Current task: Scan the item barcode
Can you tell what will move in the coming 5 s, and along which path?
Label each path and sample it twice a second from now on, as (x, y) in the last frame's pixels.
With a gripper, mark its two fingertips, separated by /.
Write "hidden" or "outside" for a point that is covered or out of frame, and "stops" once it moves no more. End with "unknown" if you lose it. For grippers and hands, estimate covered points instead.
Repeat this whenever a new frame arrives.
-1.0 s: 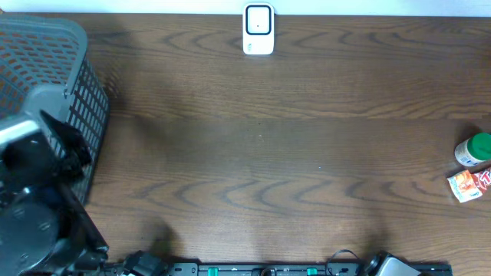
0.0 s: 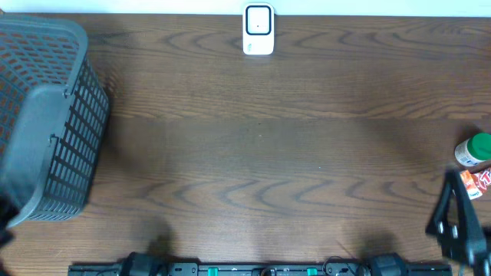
robot's left gripper: outside outside outside/(30, 224) outside/(32, 221) outside/(42, 210) (49, 199)/(93, 175) (80, 213)/(111, 185) (77, 179)/(108, 155) (107, 161)/(145, 150) (117, 160)/(157, 155) (117, 160)/(157, 155)
robot's right gripper: (454, 168)/outside (431, 200)/outside (417, 171)/(474, 166) (377, 142)/(417, 141) (363, 150)/(399, 157) (359, 154)/(394, 161) stops

